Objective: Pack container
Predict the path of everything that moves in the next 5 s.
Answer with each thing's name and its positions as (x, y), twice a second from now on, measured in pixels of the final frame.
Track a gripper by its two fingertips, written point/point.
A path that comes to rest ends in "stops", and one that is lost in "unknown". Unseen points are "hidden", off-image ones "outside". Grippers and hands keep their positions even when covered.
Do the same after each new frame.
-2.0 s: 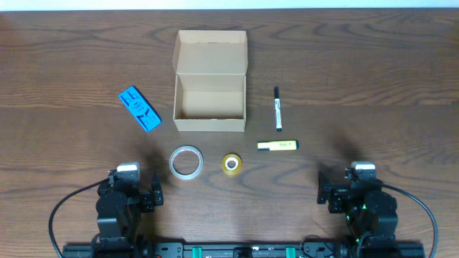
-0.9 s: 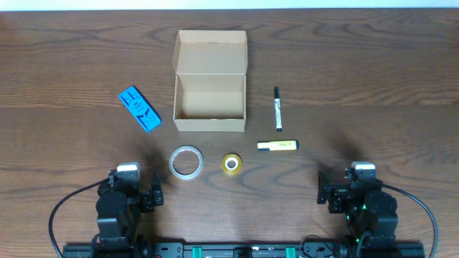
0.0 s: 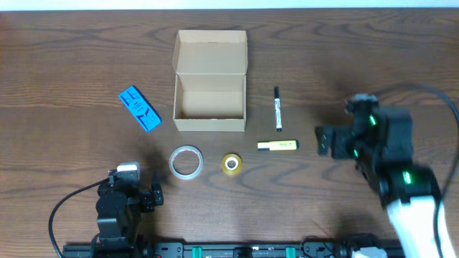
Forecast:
black and white marker: (278, 109) (278, 109) (278, 109) (278, 109) hidden hidden hidden hidden hidden (209, 109) (207, 111)
robot's right gripper: (315, 126)/(353, 125) (279, 101)/(314, 103) (270, 107)/(303, 109) (272, 115)/(298, 117) (282, 118)/(284, 118) (283, 108)/(283, 108) (236, 76)/(237, 76) (219, 97)/(219, 96) (218, 106)/(219, 105) (210, 108)/(218, 96) (212, 109)/(234, 80)

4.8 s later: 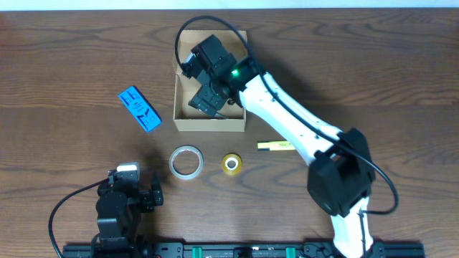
yellow highlighter: (278, 145) (278, 145) (278, 145) (278, 145) (278, 145) (278, 149) (280, 152) (277, 137) (265, 117) (231, 93) (216, 102)
robot's right gripper: (202, 102)/(222, 74) (236, 116)/(260, 87) (271, 154)/(293, 127) (267, 156)/(288, 130) (268, 163)/(287, 139) (274, 161)/(288, 148) (280, 162)/(286, 158) (278, 163)/(283, 160) (267, 110)/(272, 107) (225, 93)/(229, 87) (220, 107)/(222, 102)

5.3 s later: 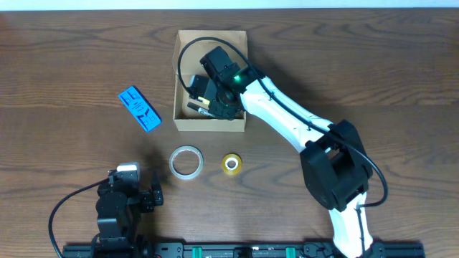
yellow highlighter: (213, 105) (210, 103) (209, 102) (209, 102) (209, 102) (209, 102) (209, 102) (209, 102) (210, 101) (216, 95) hidden
small yellow tape roll: (231, 163) (231, 163) (231, 163) (231, 163) (231, 163) (231, 163) (243, 169) (244, 163) (216, 117) (182, 112) (182, 110)
robot's right gripper: (217, 107)/(219, 100) (212, 103)/(217, 88) (226, 108)/(254, 78) (242, 160)/(276, 148) (231, 166)/(263, 161) (233, 167)/(260, 164) (246, 166)/(249, 166) (255, 166)/(256, 165) (229, 96)/(229, 96) (216, 95)/(216, 95) (206, 98)/(228, 81)

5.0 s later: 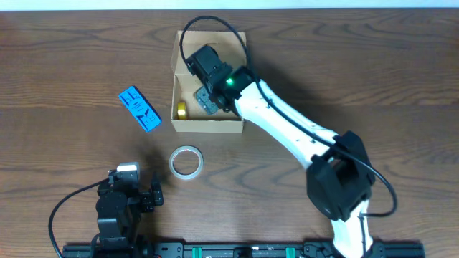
robot's left gripper: (118, 176)/(154, 174) (118, 176)/(154, 174) (119, 176)/(154, 174) (119, 175)/(155, 172) (110, 160)/(143, 145) (129, 116)/(158, 100) (119, 116)/(139, 93) (124, 109)/(144, 86) (125, 115)/(145, 93) (129, 117)/(144, 103) (133, 115)/(143, 105)
robot's right gripper: (206, 98)/(228, 81) (247, 95)/(283, 75) (285, 163)/(321, 148) (293, 177)/(328, 164) stops

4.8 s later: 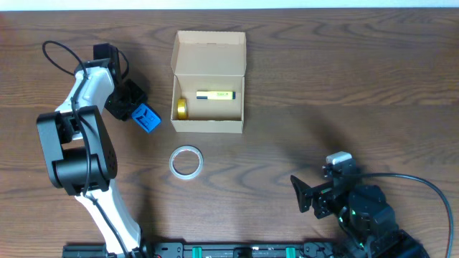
blue rectangular eraser: (137, 110) (157, 97) (176, 85) (193, 76) (200, 84) (206, 92) (211, 99) (212, 103) stops
robot's left gripper: (132, 115)/(142, 105) (129, 100)/(140, 91) (147, 53)/(163, 51) (194, 70)/(206, 81) (203, 85)/(213, 96) (208, 89)/(217, 100) (206, 88)/(220, 104) (198, 82)/(220, 104) (160, 95)/(193, 107) (150, 146)/(185, 147) (152, 179)/(182, 163)

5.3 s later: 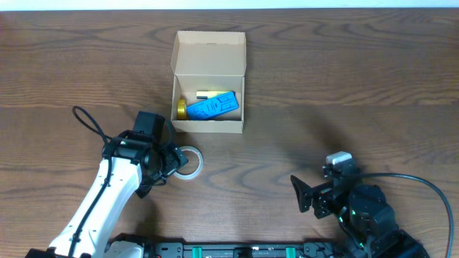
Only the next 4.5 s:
large clear tape roll: (186, 162) (186, 162) (186, 162) (186, 164) (188, 161) (190, 132) (192, 103) (202, 89) (208, 91) (203, 102)
robot's left gripper: (151, 184)/(180, 162) (153, 191)/(178, 169) (160, 190)/(185, 171) (171, 184)/(181, 176) (175, 180)/(176, 180) (167, 184)/(168, 183) (174, 116)/(175, 116) (191, 88)/(192, 88) (193, 98)/(194, 98) (178, 104)/(208, 95)

